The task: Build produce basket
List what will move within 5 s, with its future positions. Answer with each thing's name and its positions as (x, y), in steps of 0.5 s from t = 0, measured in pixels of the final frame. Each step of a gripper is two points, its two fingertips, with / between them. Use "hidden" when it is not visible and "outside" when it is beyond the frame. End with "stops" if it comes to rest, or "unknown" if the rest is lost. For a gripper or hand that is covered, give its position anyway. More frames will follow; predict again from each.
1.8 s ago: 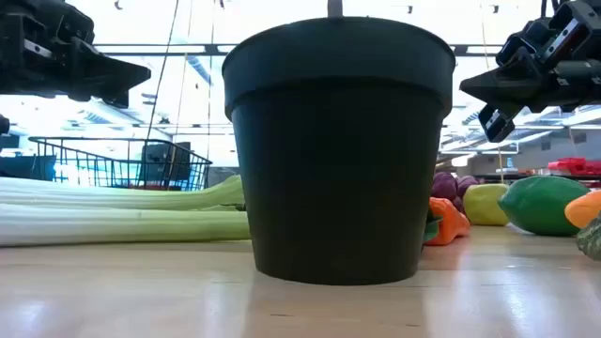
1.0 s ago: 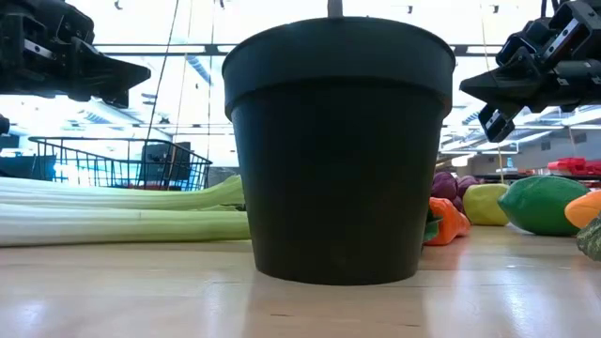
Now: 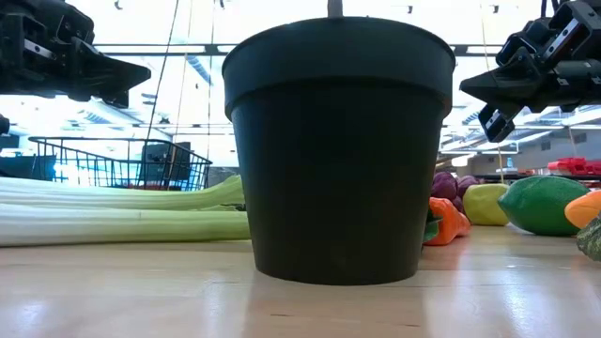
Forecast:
robot's left gripper: (150, 77)/(148, 75) (150, 77)/(148, 75) (150, 77)/(148, 75) (150, 77)/(148, 76) (162, 48)/(161, 46) (227, 36)/(227, 33) (270, 19)/(271, 16) (257, 35)/(259, 32) (259, 31)/(261, 27) (256, 26)/(259, 21) (246, 42)/(254, 27)
robot's right gripper: (459, 83)/(458, 84) (459, 83)/(458, 84) (459, 83)/(458, 84) (459, 83)/(458, 84) (459, 83)/(458, 84) (457, 84)/(456, 86) (450, 75)/(450, 76) (410, 40)/(410, 41) (379, 70)/(379, 71) (361, 71)/(361, 72) (363, 75)/(363, 76)

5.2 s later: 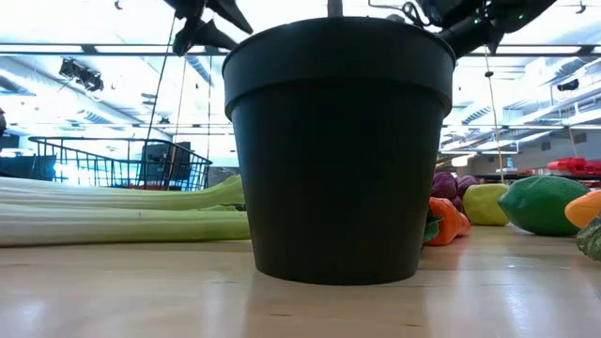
small dark vegetable: hidden hidden hidden hidden hidden hidden hidden hidden hidden (200, 98) (165, 120)
robot's left gripper: (241, 52)/(251, 34) (211, 99)/(225, 88) (254, 154)/(262, 140) (254, 198)/(253, 191) (255, 204)/(253, 203) (241, 221)/(235, 222) (240, 209)/(241, 207) (241, 140)/(244, 134) (210, 110)/(217, 108) (172, 92)/(181, 92) (137, 120)/(150, 121)
robot's right gripper: (366, 86)/(368, 91) (367, 113)/(374, 126) (387, 63)/(394, 86) (403, 42)/(412, 67) (403, 41)/(412, 66) (403, 40)/(412, 65) (403, 35)/(411, 62) (404, 31)/(411, 58) stops

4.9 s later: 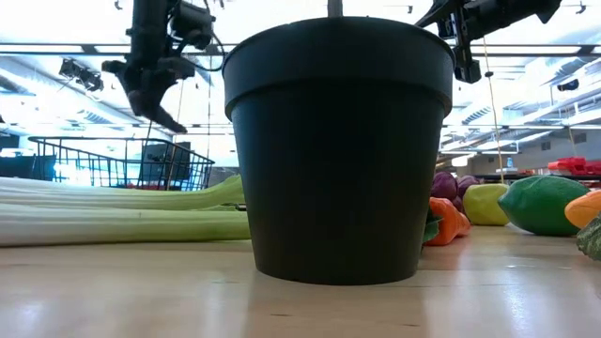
round yellow-orange fruit: hidden hidden hidden hidden hidden hidden hidden hidden hidden (207, 197) (239, 173)
robot's left gripper: (138, 116)/(150, 117) (149, 130)/(169, 130) (216, 123)/(231, 116) (244, 139)/(251, 136) (246, 168)/(246, 175) (233, 180)/(229, 189) (207, 184)/(204, 192) (214, 192)/(215, 200) (213, 198)/(214, 205) (210, 196)/(209, 201) (249, 167)/(251, 171)
robot's right gripper: (404, 31)/(411, 58) (405, 27)/(412, 55) (405, 25)/(412, 54) (407, 19)/(414, 49) (407, 18)/(414, 48) (410, 13)/(415, 44) (411, 11)/(416, 42) (411, 11)/(416, 42) (410, 12)/(415, 43) (408, 17)/(414, 47) (408, 17)/(414, 47)

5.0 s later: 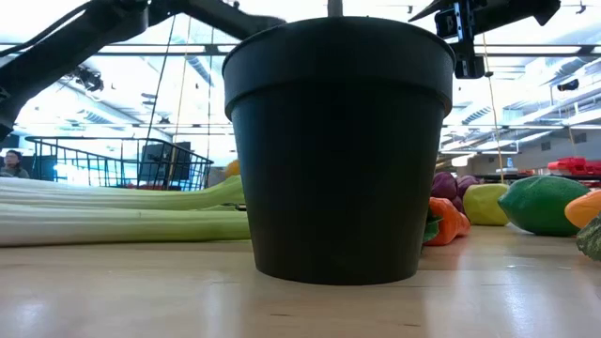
round yellow-orange fruit: (239, 173) hidden (231, 101) (202, 111) (178, 151) hidden hidden hidden hidden hidden hidden
robot's left gripper: (249, 167)/(251, 171) (252, 133)/(260, 135) (236, 109)/(246, 110) (200, 106)/(210, 108) (173, 113)/(188, 115) (207, 100)/(221, 91) (208, 96)/(212, 77) (163, 141)/(160, 122) (168, 163)/(156, 156) (171, 192)/(159, 192) (177, 203)/(162, 210)
robot's right gripper: (408, 17)/(414, 47) (403, 8)/(406, 38) (401, 29)/(406, 54) (403, 35)/(409, 59) (403, 35)/(409, 60) (406, 45)/(413, 68) (405, 42)/(412, 67) (405, 31)/(409, 57) (404, 30)/(409, 57) (403, 34)/(410, 60) (402, 35)/(410, 61)

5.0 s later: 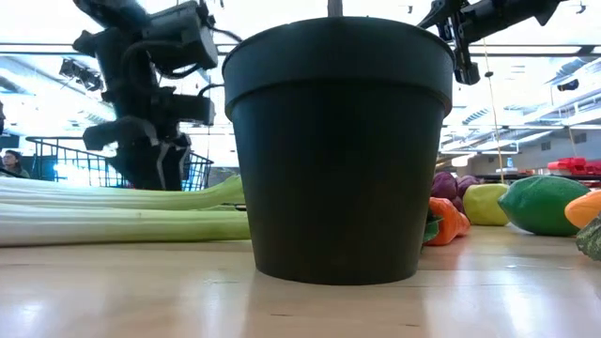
robot's left gripper: (177, 203)/(162, 210) (189, 197)/(172, 205) (189, 207)/(168, 215) (204, 215)/(181, 225) (200, 219)/(184, 225) (220, 182)/(215, 182) (211, 145)/(209, 147) (196, 109)/(199, 110) (149, 109)/(158, 112) (146, 108)/(167, 108) (190, 59)/(210, 39)
robot's right gripper: (402, 35)/(410, 61) (401, 32)/(408, 59) (400, 33)/(408, 60) (400, 32)/(408, 59) (400, 33)/(408, 60) (400, 33)/(408, 60) (401, 32)/(408, 59) (401, 33)/(407, 60) (400, 33)/(407, 59) (401, 35)/(407, 61) (383, 76)/(391, 98)

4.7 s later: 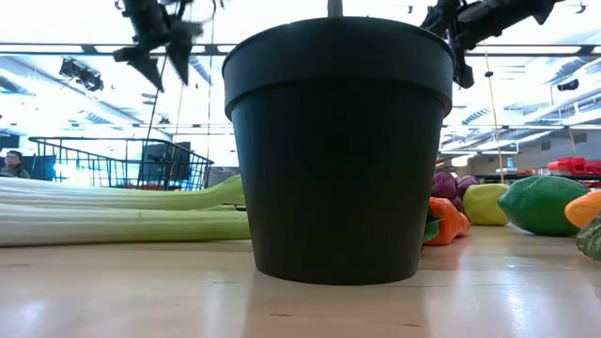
purple eggplant: hidden hidden hidden hidden hidden (455, 217) (461, 202) (407, 119) (353, 36) (325, 36) (323, 34)
large green lime: (547, 206) (547, 206) (547, 206) (547, 206) (547, 206) (547, 206) (550, 206) (556, 206) (561, 206) stops
robot's left gripper: (166, 92)/(188, 84) (194, 51)/(212, 28) (209, 44)/(228, 18) (217, 49)/(236, 23) (218, 44)/(235, 17) (215, 40)/(230, 11) (214, 41)/(228, 12) (214, 42)/(229, 15) (257, 3)/outside (295, 8)/outside (318, 28)/outside
robot's right gripper: (398, 48)/(406, 71) (378, 93)/(387, 114) (413, 133)/(433, 158) (405, 172)/(436, 189) (403, 216)/(438, 226) (430, 219)/(460, 221) (450, 216)/(459, 217) (412, 135)/(419, 142) (350, 35)/(353, 44) (324, 23)/(325, 34) (323, 16)/(323, 27)

